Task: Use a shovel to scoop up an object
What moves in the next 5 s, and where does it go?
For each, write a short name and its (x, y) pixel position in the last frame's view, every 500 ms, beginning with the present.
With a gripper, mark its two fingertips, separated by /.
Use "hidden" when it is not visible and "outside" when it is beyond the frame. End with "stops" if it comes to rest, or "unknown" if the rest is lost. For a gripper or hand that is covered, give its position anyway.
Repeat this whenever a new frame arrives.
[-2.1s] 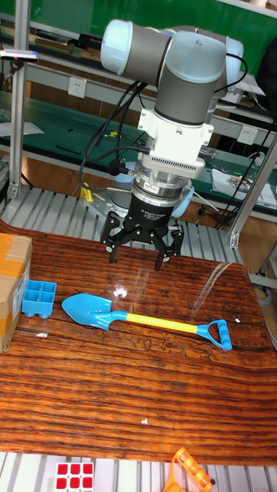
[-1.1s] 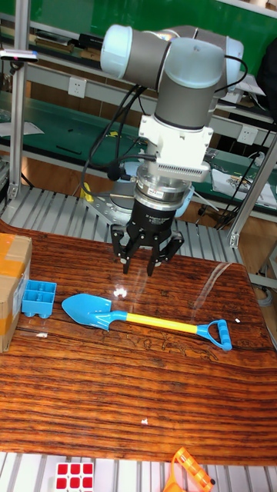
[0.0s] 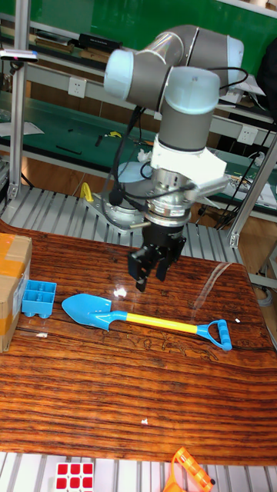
black two-finger gripper: (141, 291)/(161, 281) (150, 298)/(164, 285) (158, 301)/(167, 286) (166, 303)/(170, 288) (168, 302)/(171, 287) (167, 301)/(170, 286) (167, 301)/(170, 287) (166, 303)/(169, 288) (166, 305)/(169, 290) (166, 305)/(169, 291) (167, 303)/(169, 289)

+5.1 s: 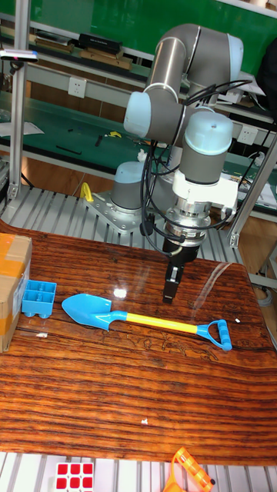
blue and yellow toy shovel: (147, 321) (147, 321) (147, 321) (147, 321) (147, 321) (147, 321) (147, 321) (147, 321) (147, 319) (149, 318) (152, 316)
black two-finger gripper: (167, 303)/(170, 288) (168, 310)/(171, 296) (169, 318)/(172, 303) (170, 325)/(172, 309) (168, 328)/(170, 313) (165, 331)/(168, 316) (163, 333)/(165, 318) (161, 332)/(163, 318) (161, 331)/(163, 320) (161, 330)/(163, 321) (163, 328)/(165, 320)

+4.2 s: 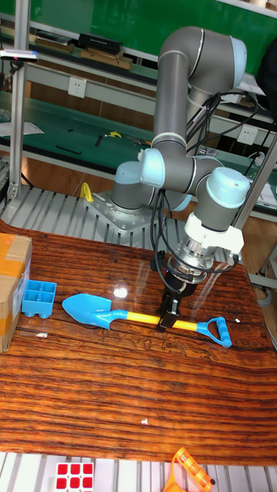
blue and yellow toy shovel: (147, 319) (150, 317) (153, 315) (156, 313) (162, 311) (164, 308) (163, 303) (161, 302) (160, 302) (158, 303) (158, 304)
black two-finger gripper: (161, 331)/(162, 321) (162, 329)/(164, 320) (163, 327)/(165, 320) (165, 325)/(167, 320) (170, 322)/(172, 317) (171, 318)/(173, 312) (171, 312)/(172, 306) (170, 311)/(170, 305) stops

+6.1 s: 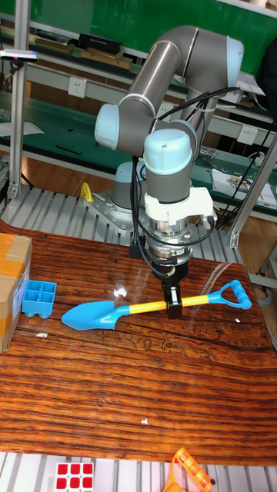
blue and yellow toy shovel: (157, 306) (156, 306) (155, 306) (154, 306) (151, 303) (148, 301) (140, 301) (130, 302) (121, 303) (118, 305) (120, 306)
blue building block: (39, 299) (39, 299) (39, 299) (39, 299) (39, 299) (39, 299) (39, 297) (40, 295) (41, 292) (41, 292) (43, 291)
black two-finger gripper: (174, 313)/(174, 307) (172, 313)/(172, 308) (170, 314)/(170, 308) (168, 314)/(168, 308) (165, 311)/(164, 305) (161, 308)/(160, 302) (154, 308)/(153, 302) (145, 309)/(144, 304) (136, 311)/(134, 305) (133, 313)/(132, 307) (134, 314)/(134, 309)

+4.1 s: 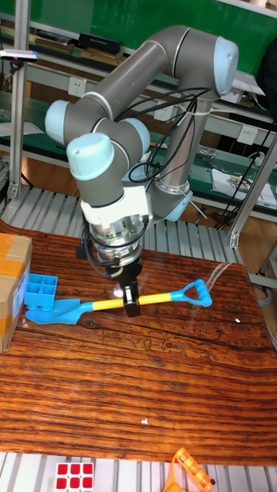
blue and yellow toy shovel: (119, 303) (118, 306) (122, 305) (130, 304) (135, 301) (137, 297) (139, 293) (133, 292) (127, 292) (120, 293) (117, 296)
blue building block: (41, 292) (41, 292) (43, 291) (46, 290) (47, 288) (48, 286) (48, 284) (48, 283) (48, 281) (48, 280) (49, 276)
black two-finger gripper: (134, 311)/(132, 305) (132, 314)/(132, 308) (135, 314)/(135, 308) (142, 312)/(141, 307) (145, 309)/(145, 304) (147, 306)/(146, 300) (148, 302)/(148, 297) (142, 301)/(142, 296) (136, 300)/(137, 295) (129, 302)/(130, 297) (125, 305)/(126, 300)

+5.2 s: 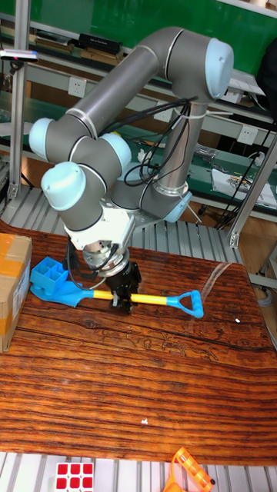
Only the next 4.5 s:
blue and yellow toy shovel: (117, 297) (115, 299) (117, 298) (120, 296) (122, 296) (124, 297) (128, 300) (131, 304) (127, 311) (121, 320)
blue building block: (49, 276) (50, 271) (54, 267) (60, 262) (65, 258) (73, 255) (79, 256) (85, 256) (88, 260) (90, 265)
black two-finger gripper: (124, 306)/(126, 301) (121, 308)/(123, 303) (120, 307)/(123, 303) (121, 305)/(124, 300) (121, 303)/(125, 299) (120, 304)/(125, 300) (123, 306)/(128, 303) (125, 308)/(130, 305) (121, 313)/(127, 311) (116, 319)/(122, 317)

